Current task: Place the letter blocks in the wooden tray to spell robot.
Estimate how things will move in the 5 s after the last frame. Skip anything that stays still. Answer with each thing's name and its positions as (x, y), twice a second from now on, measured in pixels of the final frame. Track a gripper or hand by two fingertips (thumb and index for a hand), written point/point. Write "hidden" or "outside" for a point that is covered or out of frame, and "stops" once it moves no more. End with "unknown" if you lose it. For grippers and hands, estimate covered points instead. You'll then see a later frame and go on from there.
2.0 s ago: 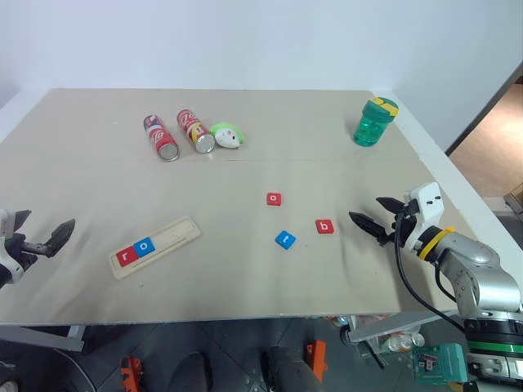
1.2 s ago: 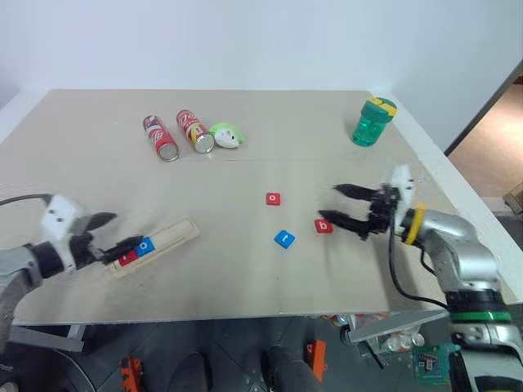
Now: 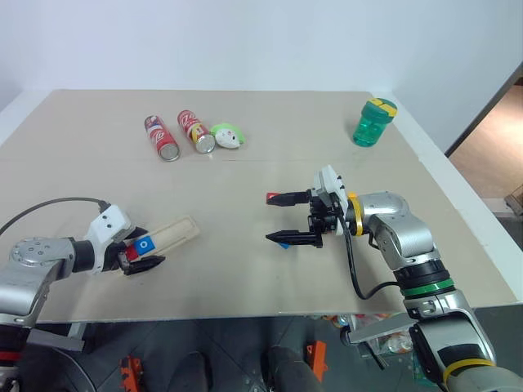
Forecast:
wooden tray: (154, 247) (156, 246) (175, 240) (222, 236) (238, 236) stops
red letter r block: (127, 254) (131, 253) (148, 245) (196, 235) (212, 232) (215, 230) (213, 230) stops
blue letter o block: (144, 245) (146, 246) (164, 239) (211, 233) (228, 232) (229, 230) (228, 230) (227, 231) (227, 231) (222, 231) (227, 232)
red letter b block: hidden hidden (330, 228) (336, 230) hidden hidden (333, 227) (331, 227) (325, 234) (302, 222) (250, 235)
red letter o block: (273, 198) (272, 198) (279, 199) (286, 199) (287, 199) (285, 199) (283, 199) (281, 199) (281, 200) (277, 198) hidden
blue letter t block: (284, 239) (283, 238) (289, 240) (297, 241) (297, 240) (295, 239) (294, 239) (292, 239) (292, 239) (288, 238) (293, 241)
left gripper: (150, 232)/(165, 258) (152, 231)/(166, 256) (172, 227)/(181, 253) (221, 221)/(224, 250) (237, 218)/(238, 249) (240, 217)/(242, 250) (245, 228)/(256, 266) (246, 229)/(262, 266) (241, 231)/(260, 265) (208, 229)/(233, 256) (193, 222)/(221, 246)
right gripper: (266, 202)/(265, 237) (266, 202)/(265, 237) (270, 202)/(268, 236) (276, 204)/(273, 238) (283, 205)/(278, 238) (291, 204)/(287, 237) (327, 206)/(323, 236) (329, 212)/(324, 238) (324, 228)/(319, 241) (302, 216)/(296, 229) (248, 227)/(244, 243)
human hand on the left: outside outside outside outside outside outside (5, 272)/(49, 245) (4, 297)/(44, 276) outside outside outside

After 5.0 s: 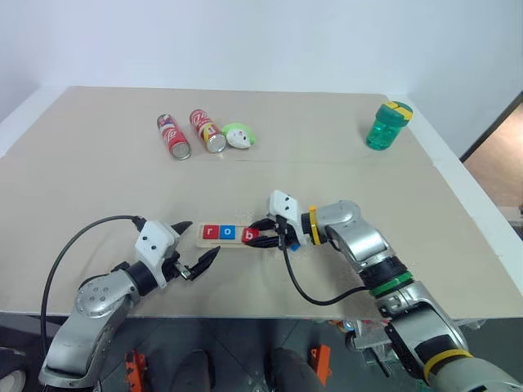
red letter r block: (211, 232) (207, 232) (204, 232) (203, 232) (203, 232) (203, 232) (203, 232) (204, 232) (202, 233) stops
blue letter o block: (227, 232) (222, 232) (220, 232) stops
red letter b block: (250, 235) (239, 231) (236, 230) (236, 230) (236, 229) (236, 230) (235, 231) stops
left gripper: (193, 222)/(221, 246) (194, 223)/(221, 246) (192, 227)/(220, 249) (194, 228)/(221, 250) (196, 229)/(224, 251) (197, 230)/(225, 252) (198, 230)/(226, 252) (203, 234)/(229, 259) (199, 226)/(227, 250) (201, 225)/(229, 249) (203, 228)/(232, 252)
right gripper: (248, 227)/(244, 243) (236, 223)/(233, 238) (232, 221)/(230, 238) (231, 215)/(227, 236) (230, 203)/(224, 233) (241, 190)/(233, 213) (252, 176)/(241, 193) (272, 157)/(256, 174) (271, 177)/(252, 186) (272, 188)/(260, 200) (274, 189)/(266, 202)

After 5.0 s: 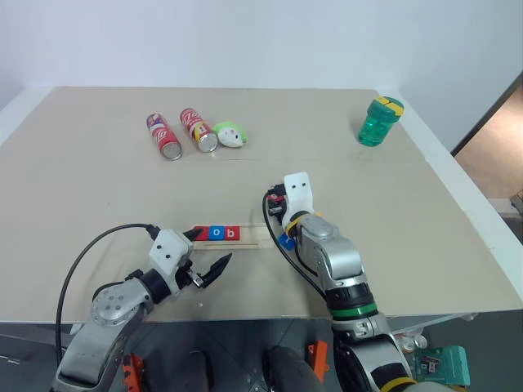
red letter o block: (275, 198) (308, 225) (321, 237) (321, 237) (324, 239) (319, 241) (291, 214) (250, 227) stops
left gripper: (203, 229)/(232, 252) (209, 231)/(237, 258) (216, 233)/(241, 262) (237, 242)/(256, 278) (231, 243)/(252, 277) (227, 236)/(250, 269) (217, 228)/(243, 256) (205, 222)/(233, 246) (205, 226)/(232, 250) stops
right gripper: (274, 189)/(266, 202) (308, 218)/(301, 231) (322, 226)/(307, 237) (326, 208)/(319, 238) (314, 228)/(315, 250) (316, 232)/(310, 248) (289, 204)/(282, 222) (247, 213)/(242, 240) (249, 209)/(242, 232) (250, 218)/(244, 234) (249, 220)/(244, 237)

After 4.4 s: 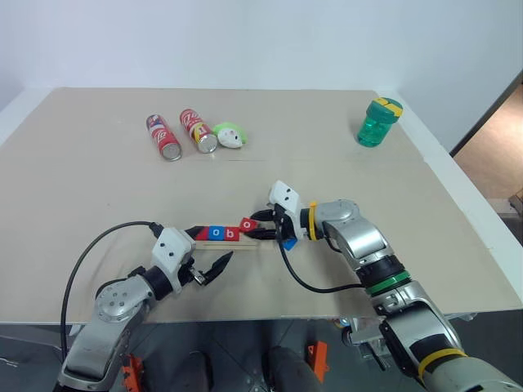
blue letter t block: (288, 240) (288, 240) (288, 240) (288, 240) (291, 241) (290, 241) (288, 240) (289, 228) (266, 225) (262, 233) (263, 234)
left gripper: (205, 226)/(234, 251) (205, 228)/(234, 252) (206, 229)/(234, 254) (205, 230)/(233, 255) (213, 237)/(239, 265) (223, 245)/(243, 278) (228, 248)/(246, 284) (225, 244)/(245, 277) (221, 243)/(243, 273) (217, 244)/(240, 273) (217, 245)/(241, 274)
right gripper: (250, 217)/(244, 234) (249, 220)/(244, 236) (248, 222)/(244, 238) (248, 224)/(244, 240) (281, 204)/(267, 222) (301, 207)/(280, 228) (298, 231)/(275, 251) (295, 222)/(280, 234) (267, 218)/(261, 233) (261, 224)/(258, 240) (261, 226)/(259, 242)

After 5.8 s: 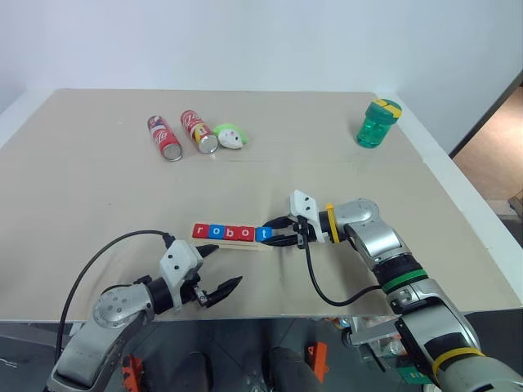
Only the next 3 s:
left gripper: (219, 247)/(243, 276) (219, 247)/(243, 276) (217, 245)/(241, 274) (215, 241)/(238, 270) (212, 238)/(236, 267) (206, 234)/(231, 261) (189, 222)/(213, 247)
right gripper: (262, 225)/(261, 242) (259, 222)/(257, 243) (266, 206)/(258, 230) (272, 196)/(261, 209) (268, 209)/(265, 212) (273, 211)/(268, 215) (288, 198)/(279, 205)

